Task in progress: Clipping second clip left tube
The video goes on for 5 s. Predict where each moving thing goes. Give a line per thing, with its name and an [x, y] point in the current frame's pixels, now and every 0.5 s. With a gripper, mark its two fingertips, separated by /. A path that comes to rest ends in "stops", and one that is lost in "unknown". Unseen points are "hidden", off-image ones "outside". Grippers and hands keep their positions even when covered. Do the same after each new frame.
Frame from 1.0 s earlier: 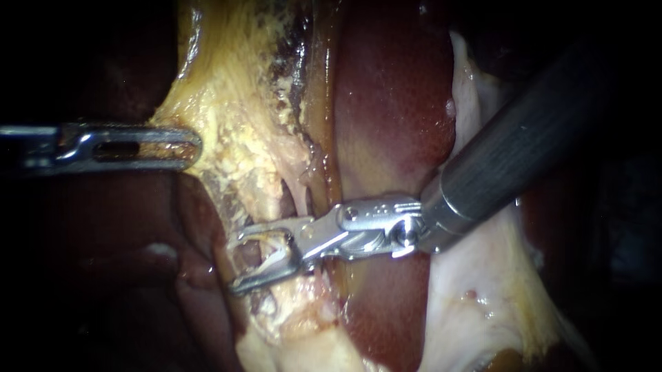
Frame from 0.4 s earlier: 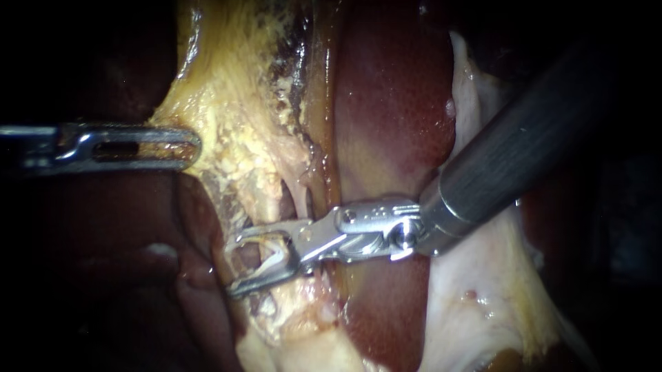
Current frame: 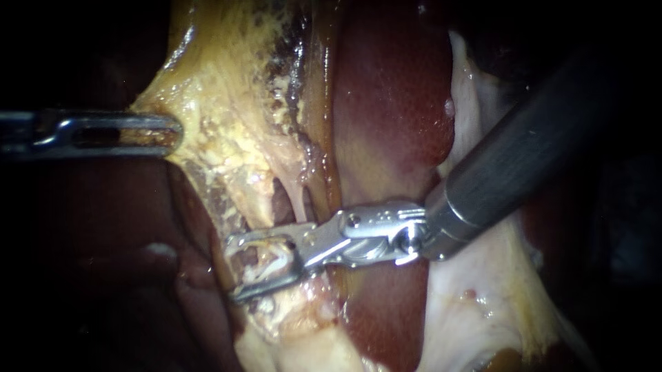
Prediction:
white surgical clip: [264, 265] [300, 254] [318, 244] [307, 258] [297, 271] [287, 272] [278, 264] [269, 270] [263, 273] [259, 271] [255, 270]
left gripper: [183, 132]/[180, 142] [169, 124]/[165, 133] [162, 120]/[159, 129] [162, 120]/[158, 130] [161, 121]/[158, 130] [161, 121]/[158, 131] [162, 122]/[159, 131] [163, 123]/[160, 132] stops
right gripper: [227, 244]/[233, 300] [265, 229]/[260, 295] [287, 219]/[290, 279] [281, 232]/[279, 292] [275, 246]/[268, 306] [265, 247]/[258, 306] [251, 240]/[247, 296] [240, 252]/[239, 305] [233, 261]/[232, 305] [228, 267]/[226, 297] [223, 272]/[219, 289]

